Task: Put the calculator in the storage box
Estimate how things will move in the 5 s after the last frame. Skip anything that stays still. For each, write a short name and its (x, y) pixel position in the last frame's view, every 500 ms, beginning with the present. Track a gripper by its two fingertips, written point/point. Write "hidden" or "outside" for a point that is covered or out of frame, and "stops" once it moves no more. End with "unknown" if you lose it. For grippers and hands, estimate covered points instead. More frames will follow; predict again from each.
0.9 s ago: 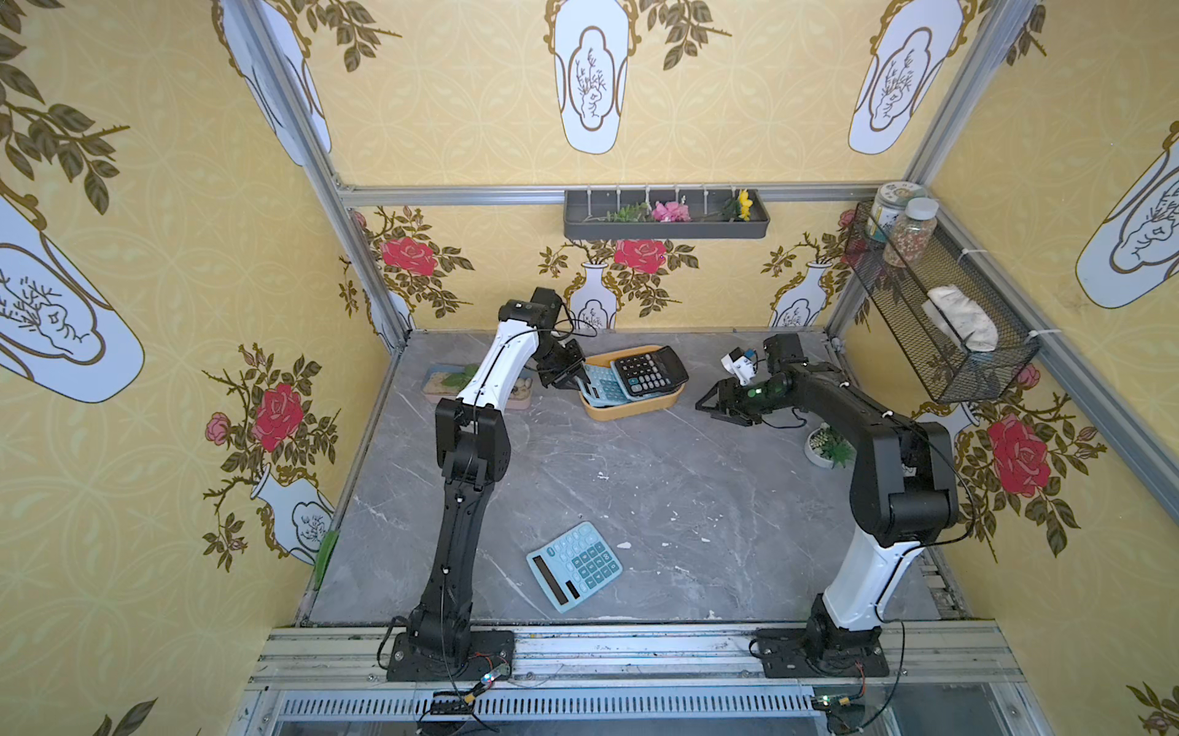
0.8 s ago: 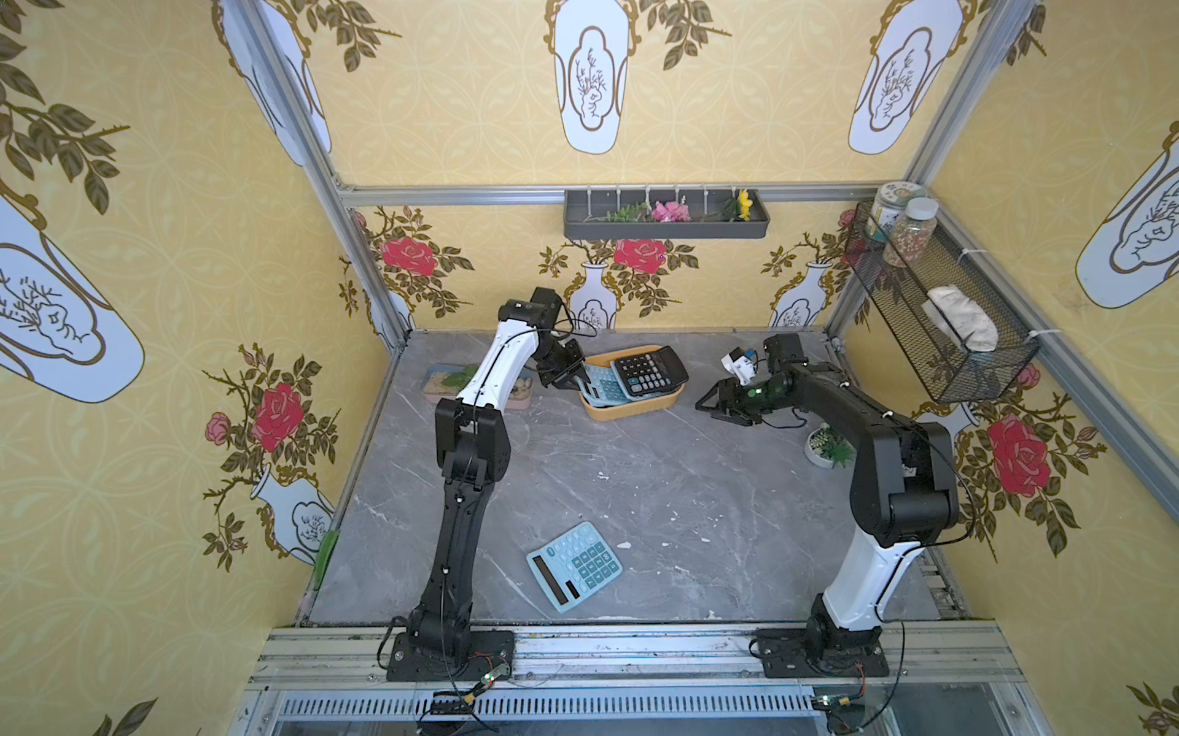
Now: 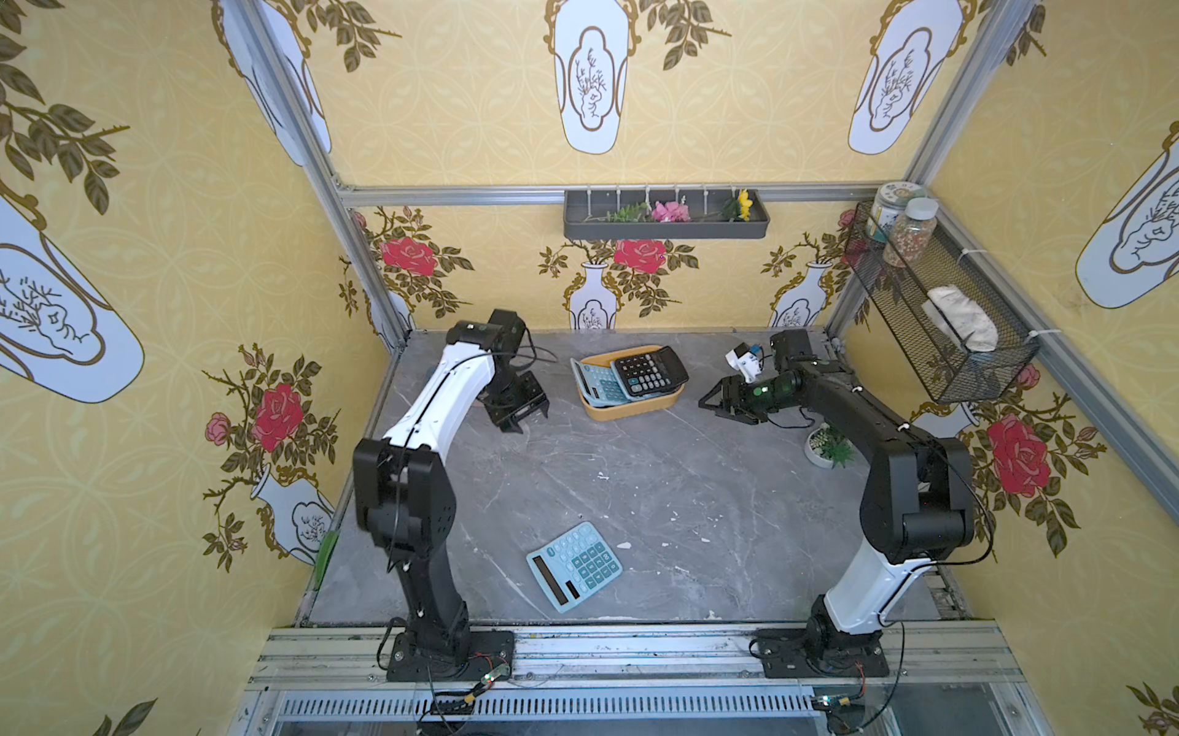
light blue calculator: (573, 565) (573, 565) (573, 565) (577, 563) (578, 549) (573, 527) (578, 449) (609, 359) (615, 358) stops
left gripper: (521, 432)/(547, 416) (514, 574)/(543, 541) (540, 596)/(556, 558) (549, 598)/(566, 561) (557, 587)/(570, 558) (554, 553)/(564, 536) (557, 469)/(563, 454) (584, 371)/(585, 357) (591, 368)/(593, 356) (595, 366)/(597, 355) (599, 370)/(602, 361)
right gripper: (698, 405)/(715, 414) (683, 420)/(702, 429) (683, 421)/(702, 429) (682, 423)/(700, 432) (679, 428)/(697, 437) (676, 427)/(696, 434) (678, 417)/(696, 426) (684, 415)/(702, 424) stops

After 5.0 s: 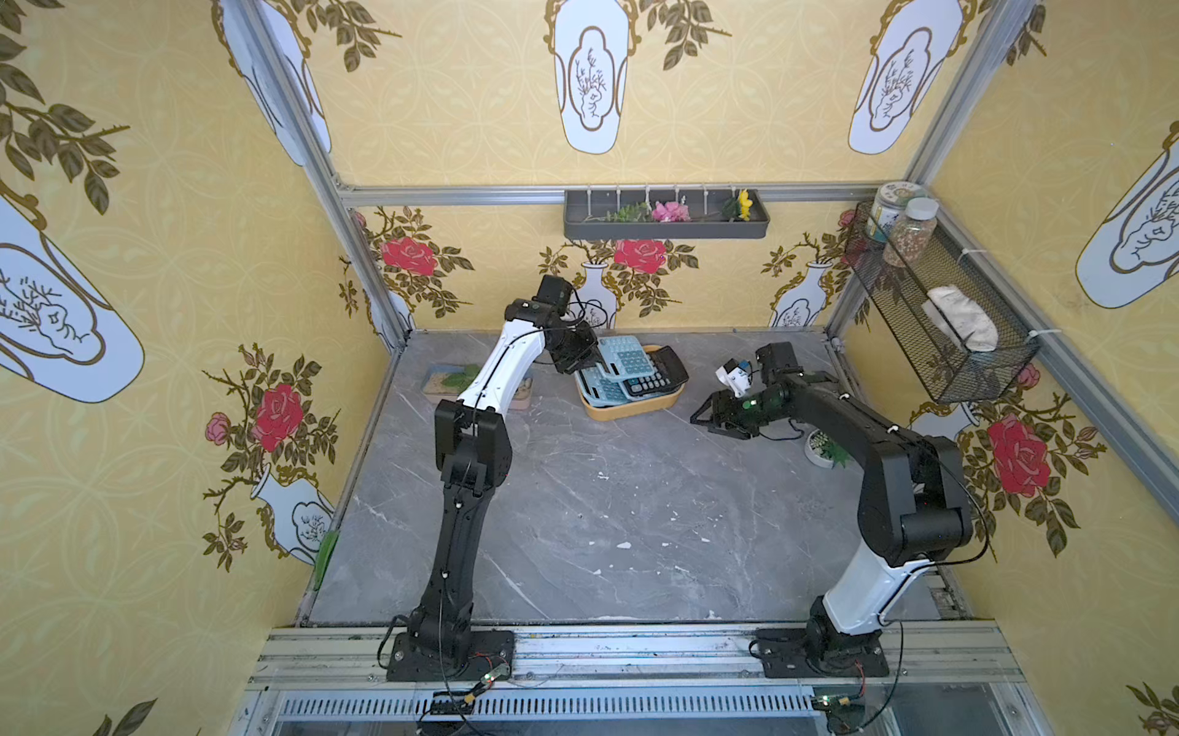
left gripper: (599, 370)/(602, 361) (602, 377)/(606, 366) (601, 383)/(606, 368) (595, 380)/(602, 364) (593, 379)/(601, 362) (586, 366)/(597, 350) (532, 394)/(529, 375) (416, 449)/(497, 425) (409, 456)/(488, 432) (389, 493)/(453, 454) (403, 478)/(467, 442)
right gripper: (691, 421)/(707, 431) (691, 421)/(707, 431) (691, 421)/(709, 431) (691, 421)/(709, 431) (691, 421)/(709, 431) (691, 421)/(709, 431) (726, 418)/(733, 436) (750, 440)/(750, 466) (752, 464)/(750, 489) (753, 449)/(748, 478) (753, 447)/(748, 478)

